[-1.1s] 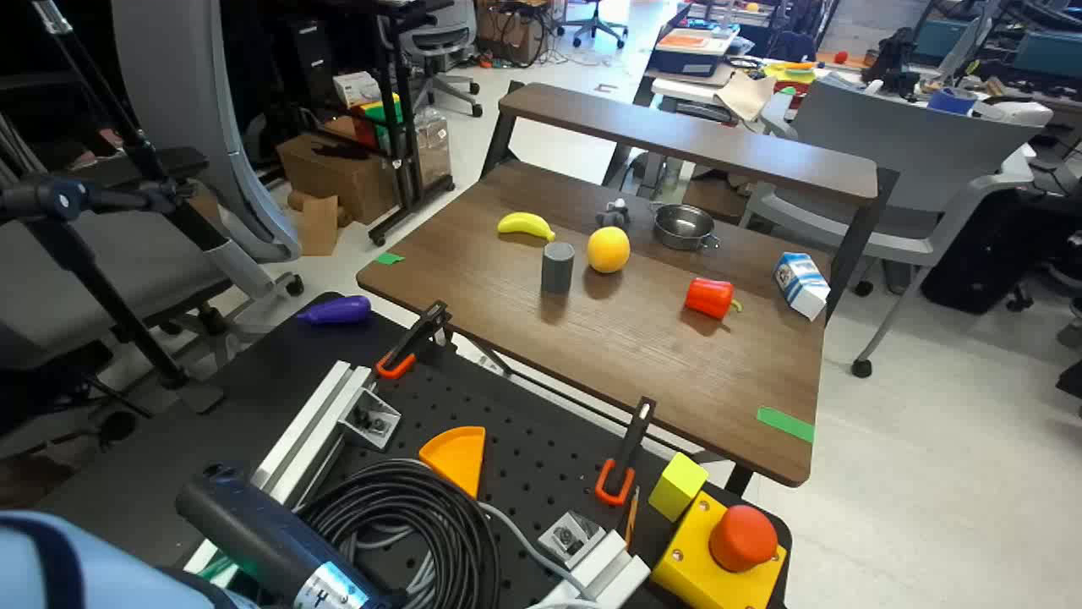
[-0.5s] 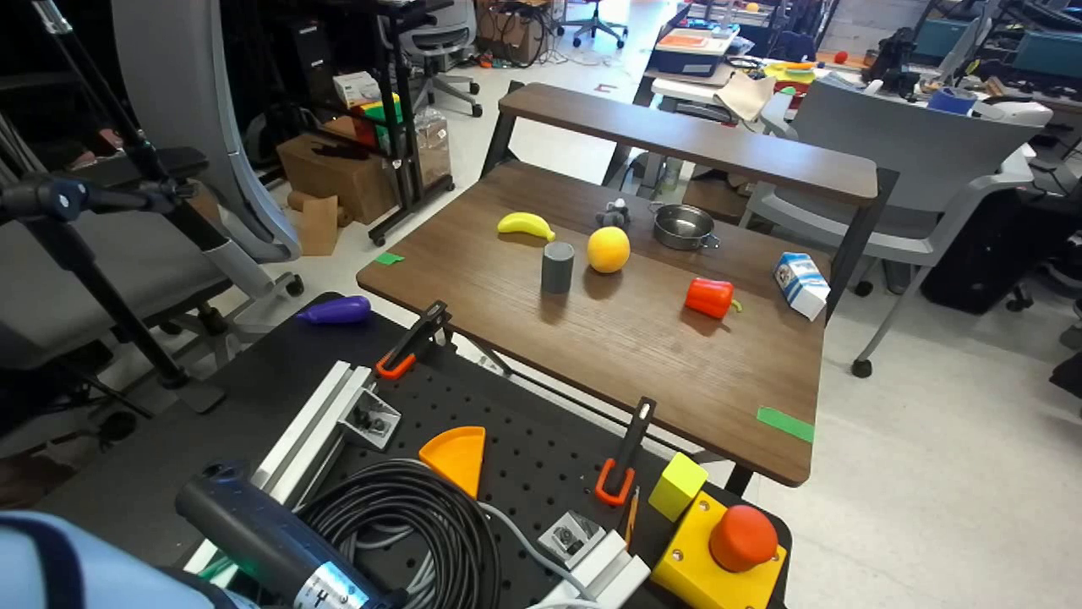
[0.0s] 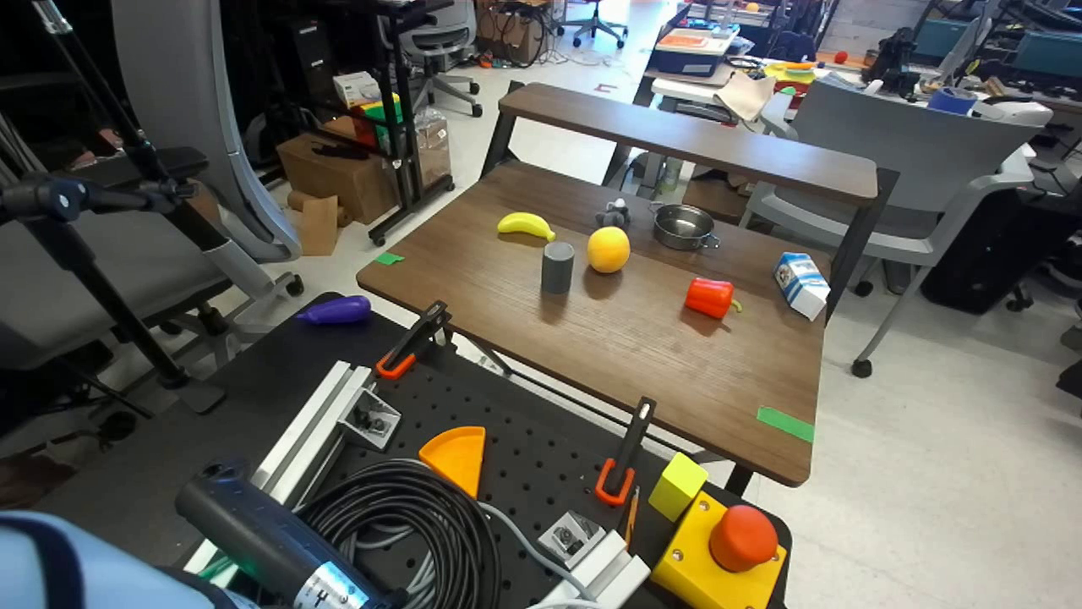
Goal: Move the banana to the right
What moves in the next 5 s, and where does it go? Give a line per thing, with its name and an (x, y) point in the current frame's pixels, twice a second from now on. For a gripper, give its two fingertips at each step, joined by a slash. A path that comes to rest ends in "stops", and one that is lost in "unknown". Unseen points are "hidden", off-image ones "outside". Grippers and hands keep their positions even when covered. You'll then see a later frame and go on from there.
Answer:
yellow toy banana: (526, 223) (526, 223) (526, 223) (526, 223) (526, 223) (525, 224) (523, 226) (521, 229) (528, 227) (539, 220) (582, 190)
gripper: outside outside (561, 40)/outside (521, 157)/(473, 111) (519, 204)/(486, 163) (550, 227)/(527, 191) (546, 247)/(527, 215) (534, 244)/(520, 220) (538, 232)/(533, 223) (548, 226)/(543, 218) (594, 193)/(588, 185)

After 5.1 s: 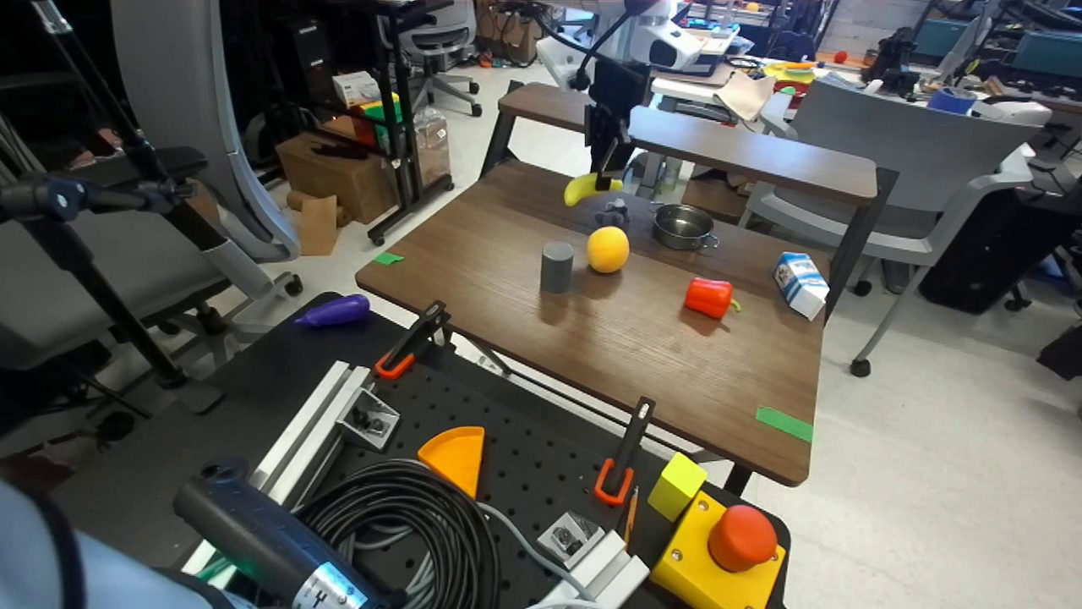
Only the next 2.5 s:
yellow toy banana: (588, 186) (656, 222) (677, 254) (676, 269) stops
gripper: (602, 190)/(597, 181) (676, 225)/(672, 216) (699, 274)/(695, 265) (687, 272)/(683, 263) (681, 272)/(676, 257) (685, 273)/(674, 245)

